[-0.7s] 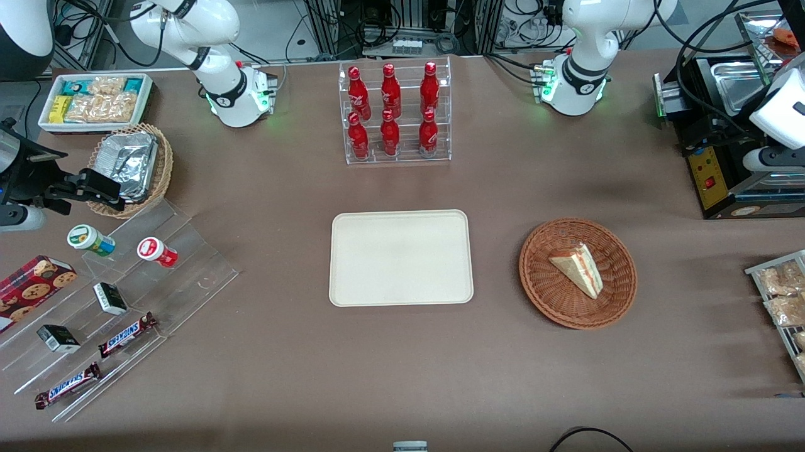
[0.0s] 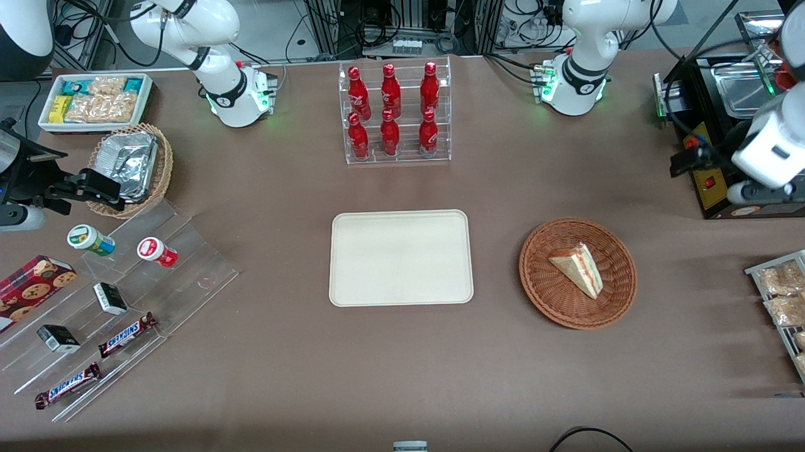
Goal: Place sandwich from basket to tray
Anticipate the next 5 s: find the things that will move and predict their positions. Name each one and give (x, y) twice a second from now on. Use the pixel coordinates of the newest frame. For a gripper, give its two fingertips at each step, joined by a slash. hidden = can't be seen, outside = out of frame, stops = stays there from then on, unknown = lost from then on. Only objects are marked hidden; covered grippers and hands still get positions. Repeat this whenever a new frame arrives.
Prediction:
triangular sandwich: (577, 269) (577, 269) (577, 269) (577, 269) (577, 269) (577, 269) (577, 269) (577, 269) (577, 269) (577, 260) (541, 248)
gripper: (674, 175)/(723, 171) (651, 210)/(694, 196) (623, 253)/(656, 232) (586, 273)/(611, 247) (585, 277)/(609, 250) (581, 279)/(604, 254) (576, 280)/(598, 254) (569, 277)/(592, 252) (573, 269)/(581, 260) (580, 257)/(585, 253) (535, 234)/(541, 230)

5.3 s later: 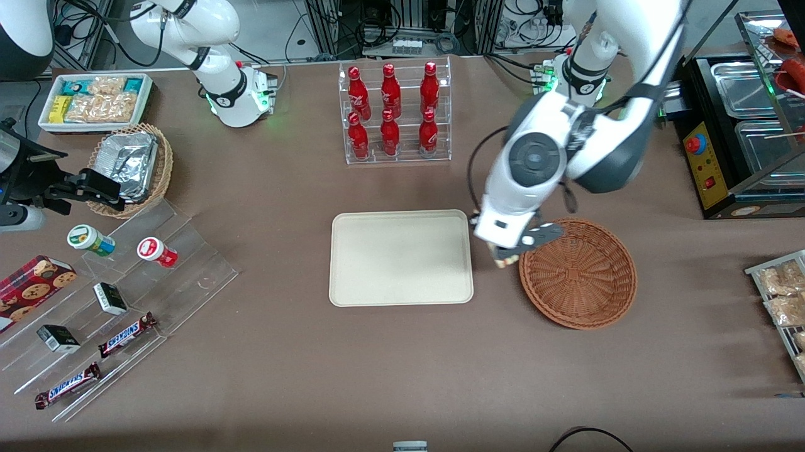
triangular sandwich: (501, 244) (440, 243) (427, 245) (422, 249) (420, 252) stops
gripper: (492, 224)/(498, 221) (433, 223)/(439, 222) (425, 229)/(431, 229) (421, 236)/(426, 236) (419, 240)/(424, 239) (415, 245)/(425, 244) (410, 246)/(443, 243) (461, 228)/(502, 216) (525, 202)/(569, 186) (604, 174)/(653, 162) (690, 148)/(742, 142)

